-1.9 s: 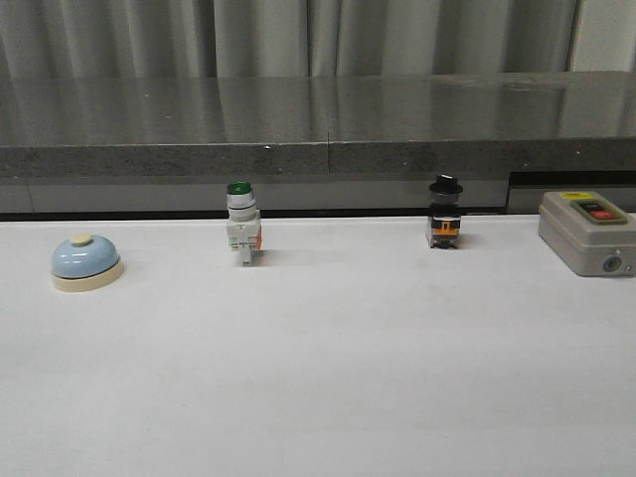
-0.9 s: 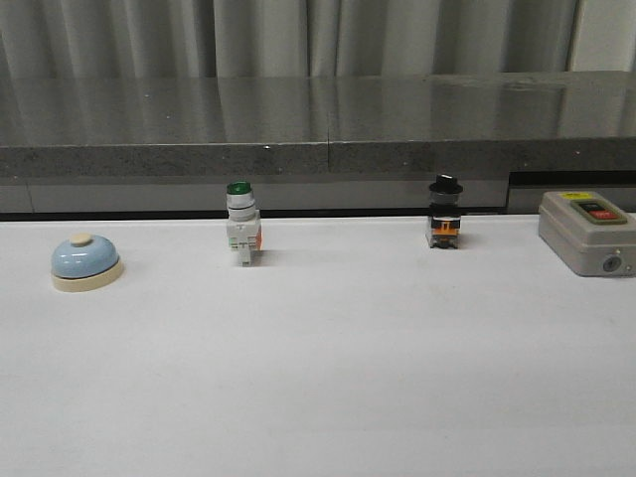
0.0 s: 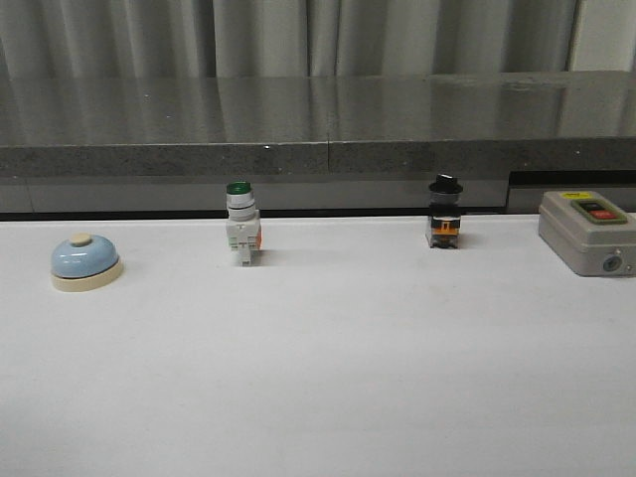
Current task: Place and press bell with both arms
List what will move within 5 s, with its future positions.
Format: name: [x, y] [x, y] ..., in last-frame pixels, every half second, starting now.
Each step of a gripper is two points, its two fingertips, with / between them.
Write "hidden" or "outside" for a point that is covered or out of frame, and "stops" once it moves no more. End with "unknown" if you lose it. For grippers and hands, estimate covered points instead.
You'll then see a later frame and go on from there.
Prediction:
blue bell with cream base: [86, 263] [86, 263] [86, 263] [86, 263] [86, 263] [86, 263] [80, 249] [100, 193] [185, 156] [307, 207] [333, 276]
robot's left gripper: outside outside outside [17, 172]/[88, 178] [48, 236]/[113, 243] [54, 270]/[117, 278] [64, 270]/[109, 276] [32, 163]/[83, 167] [147, 139]/[196, 146] [299, 204]/[346, 220] [313, 282]/[357, 303]

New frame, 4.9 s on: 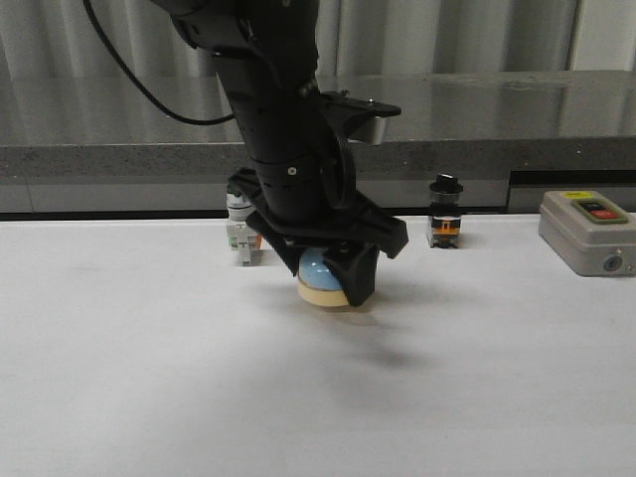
blue bell with cream base: [333, 273] [334, 287] [337, 297] stops
robot's left gripper: [316, 271]/[360, 292] [313, 287]/[362, 310] [316, 290]/[370, 315] [290, 157]/[348, 169] [73, 123]/[136, 128] outside outside outside outside outside outside

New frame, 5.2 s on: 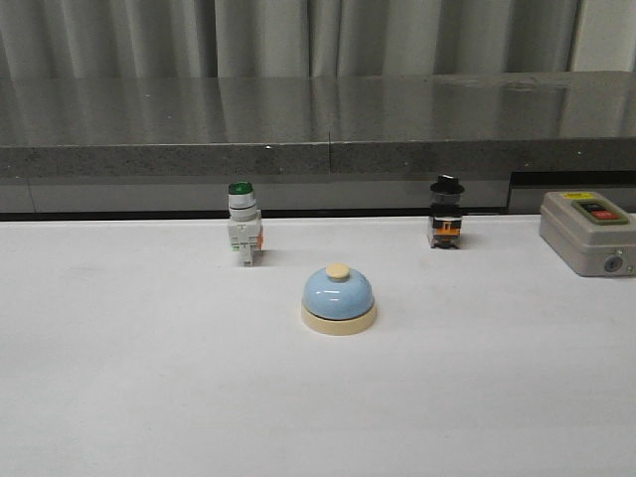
robot's right gripper: outside outside outside outside outside outside outside [533, 172]/[533, 172] [367, 232]/[367, 232] [340, 251]/[340, 251] [338, 264]/[338, 264]

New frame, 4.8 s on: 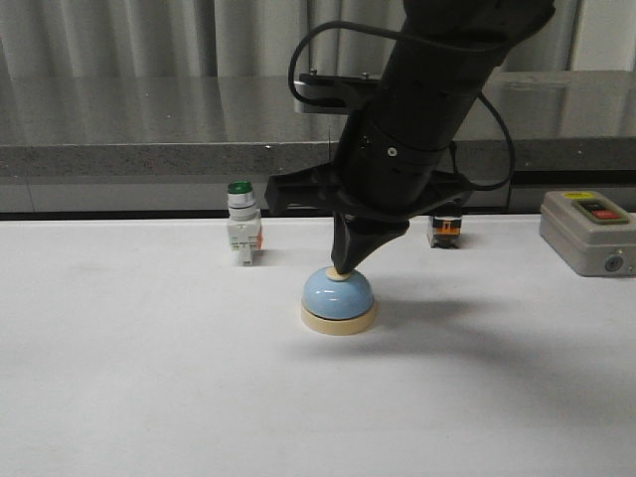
robot's right gripper: [340, 264]/[340, 264] [341, 247]/[341, 247] [415, 98]/[415, 98] outside outside outside outside outside outside outside outside

